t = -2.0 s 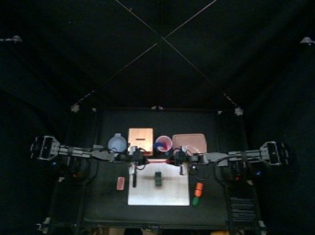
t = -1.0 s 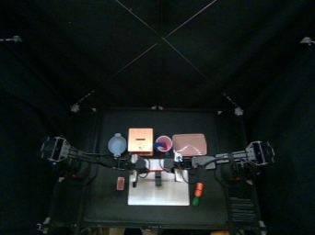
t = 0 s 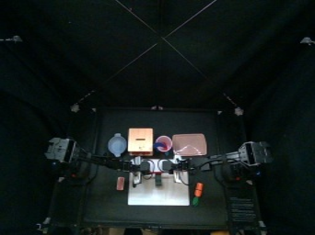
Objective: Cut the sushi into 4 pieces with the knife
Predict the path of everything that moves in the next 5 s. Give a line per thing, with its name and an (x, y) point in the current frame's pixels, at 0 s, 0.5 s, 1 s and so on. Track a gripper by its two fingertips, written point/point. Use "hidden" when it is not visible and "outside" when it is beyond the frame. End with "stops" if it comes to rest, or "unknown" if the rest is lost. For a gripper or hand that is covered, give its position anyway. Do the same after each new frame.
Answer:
toy sushi slice: (158, 174) (158, 174) (158, 175) (158, 176) (158, 176) (158, 177) (158, 176) (158, 175) (158, 175) (158, 171) (158, 167)
robot's right gripper: (172, 172)/(172, 171) (172, 173)/(172, 172) (171, 175)/(171, 174) (171, 175)/(171, 174) (171, 176)/(171, 175) (171, 176)/(171, 175) (171, 176)/(171, 176) (171, 178)/(171, 177) (171, 178)/(171, 177) (171, 175)/(171, 174) (171, 172)/(171, 171)

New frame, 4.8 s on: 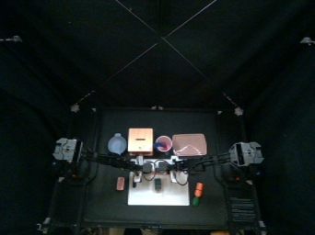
red knife: (157, 173) (157, 170) (157, 179) stops
robot's left gripper: (149, 169)/(149, 171) (150, 170)/(150, 172) (150, 179)/(149, 181) (150, 180)/(149, 182) (149, 181)/(149, 182) (149, 181)/(149, 183) (149, 182)/(149, 184) (149, 183)/(149, 185) (149, 183)/(148, 185) (148, 183)/(148, 185) (149, 180)/(148, 182)
robot's right gripper: (171, 172)/(171, 171) (171, 173)/(171, 172) (173, 178)/(173, 177) (173, 178)/(173, 178) stops

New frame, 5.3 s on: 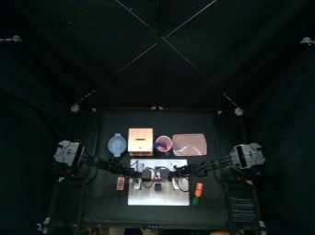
red knife: (157, 180) (156, 174) (157, 174) (158, 178) (158, 184) (158, 186) (157, 187) (157, 187) (157, 186) (157, 186) (157, 183)
toy sushi slice: (157, 177) (157, 172) stops
robot's left gripper: (149, 176)/(149, 178) (150, 172)/(150, 174) (149, 173)/(149, 175) (150, 181)/(150, 183) (150, 186)/(150, 188) (150, 187)/(149, 188) (149, 188)/(149, 188) (149, 188)/(149, 188) (148, 187)/(147, 188) (148, 184)/(148, 185) (149, 177)/(149, 177)
robot's right gripper: (172, 177)/(172, 177) (172, 174)/(172, 174) (172, 175)/(172, 174) (173, 181)/(173, 180) (174, 184)/(174, 183) (173, 185)/(173, 184) (172, 185)/(172, 184) (172, 185)/(172, 184) (172, 185)/(172, 184) (172, 184)/(172, 183) (172, 178)/(172, 178)

